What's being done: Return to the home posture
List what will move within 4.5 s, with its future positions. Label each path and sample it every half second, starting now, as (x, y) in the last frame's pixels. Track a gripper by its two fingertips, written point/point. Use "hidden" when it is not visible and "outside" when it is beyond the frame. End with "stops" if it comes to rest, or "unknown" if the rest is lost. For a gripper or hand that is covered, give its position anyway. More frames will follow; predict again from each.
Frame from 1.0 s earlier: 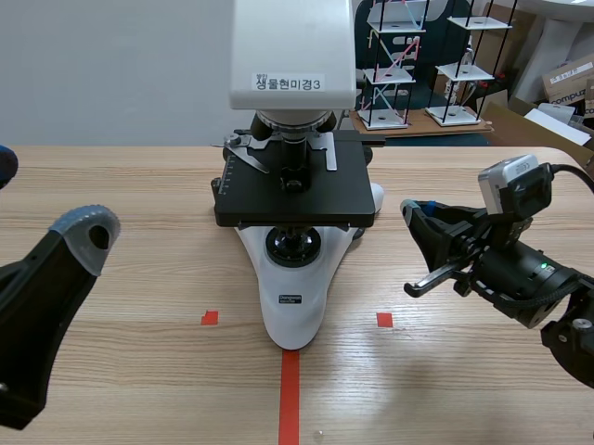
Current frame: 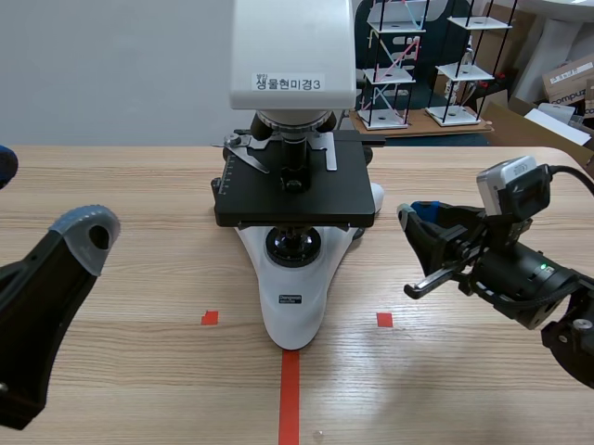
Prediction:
left gripper: (107, 216)/(9, 160) (107, 216)/(9, 160) (107, 216)/(9, 160) (107, 216)/(9, 160) (107, 216)/(9, 160) (108, 218)/(11, 162) (113, 225)/(17, 168) stops
right gripper: (402, 210)/(414, 207) (427, 244)/(475, 213) (452, 279)/(536, 219) (454, 258)/(544, 191) stops

